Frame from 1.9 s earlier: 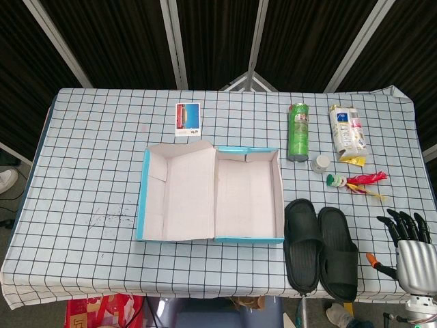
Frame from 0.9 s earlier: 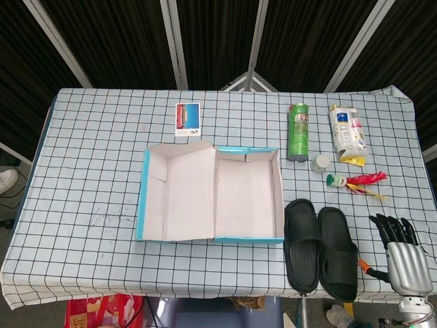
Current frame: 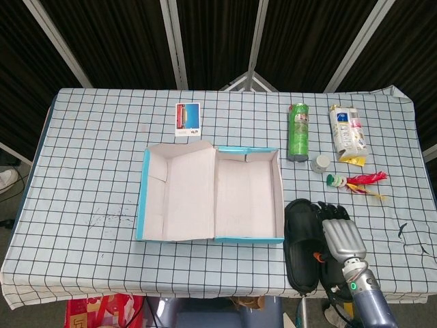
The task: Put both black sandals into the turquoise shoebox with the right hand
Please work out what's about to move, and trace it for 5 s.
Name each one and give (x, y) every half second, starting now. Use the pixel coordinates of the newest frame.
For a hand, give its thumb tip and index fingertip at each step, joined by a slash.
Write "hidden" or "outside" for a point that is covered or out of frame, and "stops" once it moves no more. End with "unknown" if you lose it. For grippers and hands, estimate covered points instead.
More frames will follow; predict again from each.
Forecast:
black sandal: (302, 246) (302, 246) (302, 246) (301, 245) (300, 246) (299, 245) (306, 238) (314, 230) (308, 212) (277, 183) (269, 176)
right robot hand: (315, 254)/(319, 202) (300, 244)/(297, 198) (299, 243)/(295, 198) (298, 238)/(292, 194) (297, 236)/(292, 202) (295, 235)/(291, 203) (304, 229)/(301, 195) (313, 221)/(311, 185) (309, 206)/(308, 167) (284, 178)/(283, 136) (277, 177)/(275, 133)

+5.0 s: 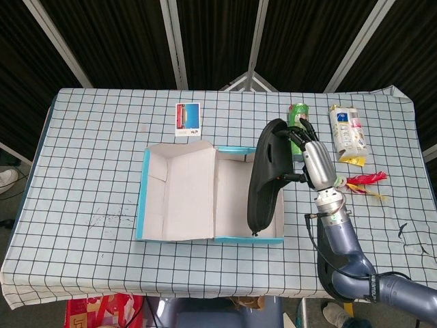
black sandal: (269, 176) (258, 178) (251, 180) (246, 186) (240, 193) (234, 199) (231, 201) (229, 203) (228, 206) stops
turquoise shoebox: (211, 194) (211, 194) (211, 194) (211, 194) (211, 196) (210, 201) (208, 202) (207, 202) (206, 205) stops
right robot hand: (277, 177)/(275, 133) (266, 182)/(264, 141) (259, 184)/(257, 144) (252, 189)/(251, 152) (244, 197)/(243, 161) (236, 202)/(236, 166) (233, 203)/(233, 168) (231, 204)/(230, 169) (231, 207)/(230, 172) stops

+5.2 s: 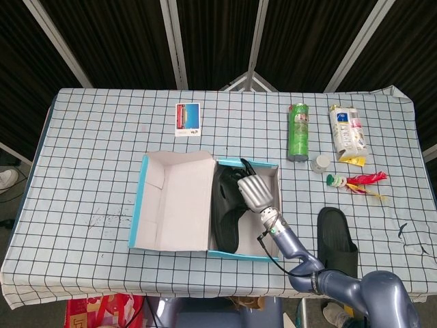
right robot hand: (231, 208)/(229, 174) (231, 208)/(229, 174) (232, 208)/(226, 171) (233, 208)/(224, 169) (236, 208)/(225, 167) (240, 206)/(227, 163) (250, 200)/(236, 152) (319, 212)/(320, 157) (357, 260)/(360, 207) (357, 286)/(362, 235) (351, 291)/(356, 242)

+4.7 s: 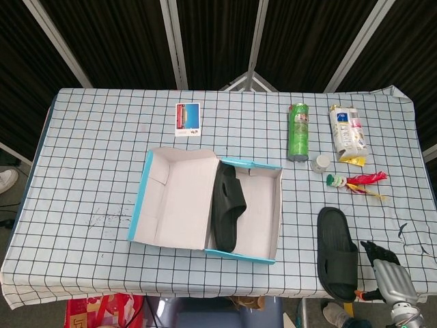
black sandal: (227, 206) (227, 206) (227, 206) (227, 206) (227, 206) (227, 206) (227, 206) (227, 206) (229, 207) (234, 204) (239, 202)
black sandal: (337, 254) (337, 254) (334, 251) (332, 230) (324, 186) (278, 187) (260, 206) (252, 224) (251, 217) (253, 211) (254, 208)
turquoise shoebox: (207, 205) (207, 205) (207, 205) (207, 205) (207, 205) (207, 205) (207, 205) (207, 205) (209, 206) (217, 201) (222, 200)
right robot hand: (356, 292)/(361, 243) (347, 289)/(352, 242) (340, 283)/(345, 239) (340, 260)/(348, 219) (333, 219)/(341, 174) (283, 214)/(293, 178) (264, 227)/(276, 198) (255, 244)/(268, 218) (255, 238)/(266, 209) (256, 231)/(268, 204) (257, 229)/(268, 200)

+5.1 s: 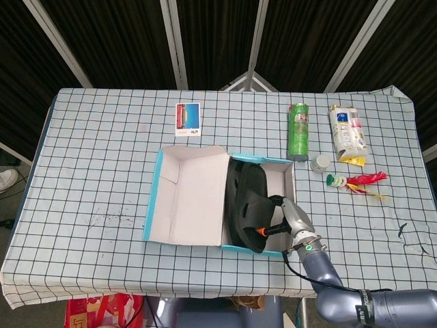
black sandal: (239, 202) (237, 204) (239, 202) (239, 204) (240, 205) (240, 204) (238, 202) (244, 202) (251, 202) stops
black sandal: (253, 208) (250, 208) (254, 206) (255, 207) (256, 209) (256, 208) (255, 204) (262, 204) (269, 205) stops
turquoise shoebox: (222, 201) (219, 202) (223, 201) (223, 202) (225, 203) (223, 202) (221, 200) (228, 200) (233, 201) stops
right robot hand: (257, 230)/(267, 200) (255, 233)/(265, 201) (260, 230)/(268, 200) (262, 234)/(268, 204) (264, 236)/(269, 206) (264, 235)/(268, 202) (264, 232)/(267, 193) (269, 233)/(272, 191) (273, 235)/(277, 190) (277, 227)/(280, 182) (274, 204)/(277, 174)

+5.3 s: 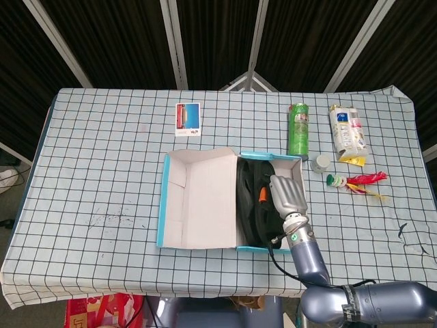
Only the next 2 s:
right robot hand: (264, 189)/(267, 178) (266, 195)/(267, 185) (262, 196)/(261, 186) (268, 202)/(269, 173) (322, 231)/(326, 193)

